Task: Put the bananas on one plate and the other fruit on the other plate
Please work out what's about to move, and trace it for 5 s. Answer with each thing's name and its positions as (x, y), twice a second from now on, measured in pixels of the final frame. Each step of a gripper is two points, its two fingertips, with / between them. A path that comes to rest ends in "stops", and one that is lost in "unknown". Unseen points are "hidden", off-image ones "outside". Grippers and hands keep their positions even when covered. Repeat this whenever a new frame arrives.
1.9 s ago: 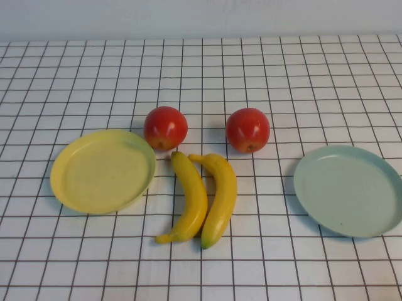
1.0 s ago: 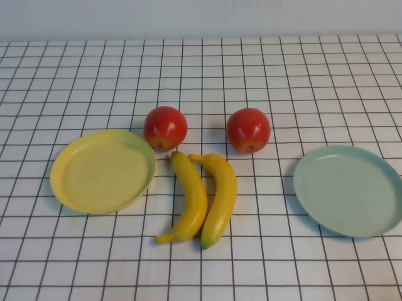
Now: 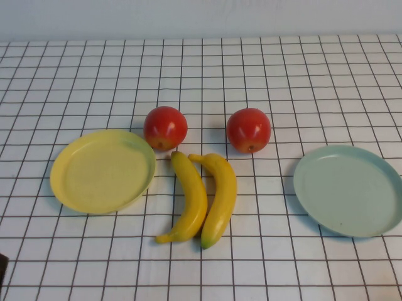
red apple: (166, 129) (166, 129) (166, 129) (166, 129) (166, 128) (165, 126) (160, 117) (140, 117) (108, 137) (78, 157) (79, 159)
robot's left gripper: outside (11, 202)/(11, 202) (101, 196)/(101, 196) (110, 127)/(141, 145) (142, 92)/(176, 107) (147, 114)/(178, 126) (146, 110)/(177, 121) (122, 81)/(156, 94) (79, 123)/(117, 134) (54, 147)/(93, 152) (57, 150)/(95, 155)

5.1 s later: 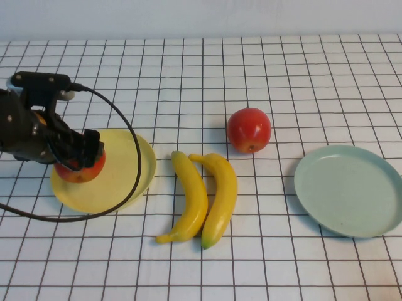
red apple: (80, 159) (90, 161) (95, 167) (96, 166) (97, 166) (89, 170) (87, 182) (103, 183) (107, 184) (98, 186) (87, 184)
red apple: (249, 130) (249, 130) (249, 130) (249, 130) (249, 130) (249, 130) (249, 130) (249, 130) (250, 130) (256, 131) (260, 131)
robot's left gripper: (57, 151)/(95, 155) (67, 152)/(106, 155) (73, 157)/(111, 162) (74, 149)/(111, 155) (68, 149)/(106, 157) (38, 27)/(88, 43) (106, 87)/(145, 104) (198, 65)/(230, 80) (237, 111)/(258, 133) (240, 117)/(254, 143) (246, 118)/(262, 142)

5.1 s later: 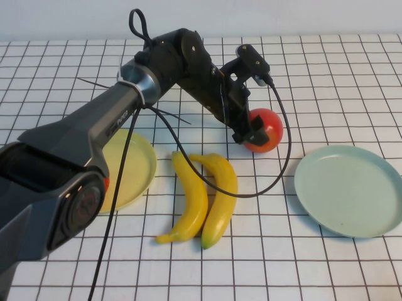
red apple: (261, 130) (259, 130) (235, 115) (131, 112) (116, 142) (122, 137) stops
robot's left gripper: (247, 117)/(263, 141) (243, 117)/(259, 141) (218, 100)/(235, 123) (112, 101)/(138, 120) (94, 129)/(118, 139) (79, 112)/(107, 125) (70, 77)/(102, 104) (40, 165)/(41, 165) outside outside outside

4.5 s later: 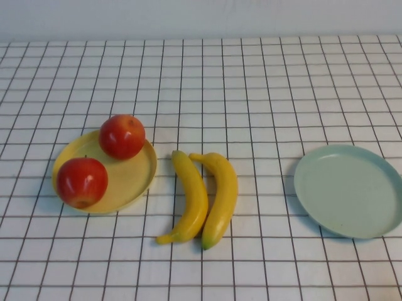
robot's right gripper: outside outside outside outside outside outside outside (386, 190)/(386, 190) (278, 177)/(284, 175) (229, 172)/(257, 169) (218, 184)/(245, 180)

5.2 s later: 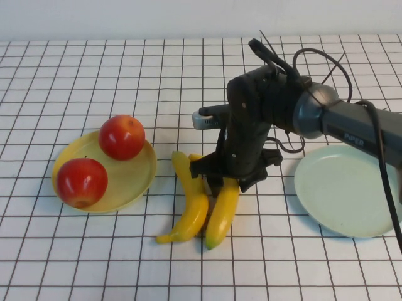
red apple: (82, 182) (82, 182) (82, 182) (82, 182) (82, 182) (82, 182) (77, 184) (69, 187) (61, 191) (58, 192) (58, 192)
red apple: (122, 137) (122, 137) (122, 137) (122, 137) (122, 137) (122, 137) (116, 141) (106, 147) (96, 154) (92, 156) (92, 156)
yellow banana: (224, 196) (312, 184) (384, 176) (389, 184) (379, 185) (370, 187) stops
yellow banana: (192, 199) (190, 203) (188, 206) (187, 206) (181, 204) (175, 203) (185, 186) (205, 160) (226, 135) (321, 166) (345, 172)
yellow plate: (104, 171) (104, 171) (104, 171) (104, 171) (104, 171) (104, 171) (99, 172) (92, 175) (84, 177) stops
robot's right gripper: (218, 190)/(241, 186) (280, 134)/(301, 130) (382, 169)/outside (367, 174)/(398, 172) (254, 144)/(285, 140) (188, 197)/(215, 187) (164, 177)/(193, 167) (160, 212)/(189, 205) (186, 163)/(206, 157) (313, 169)/(336, 165) (336, 176)/(358, 171)

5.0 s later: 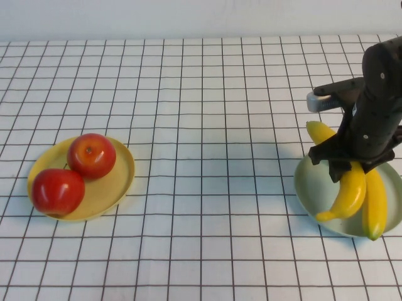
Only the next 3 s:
yellow banana: (345, 172) (333, 183) stops
robot's right gripper: (336, 176)/(358, 171) (328, 178)/(351, 172) (362, 120)/(362, 120) outside outside outside outside

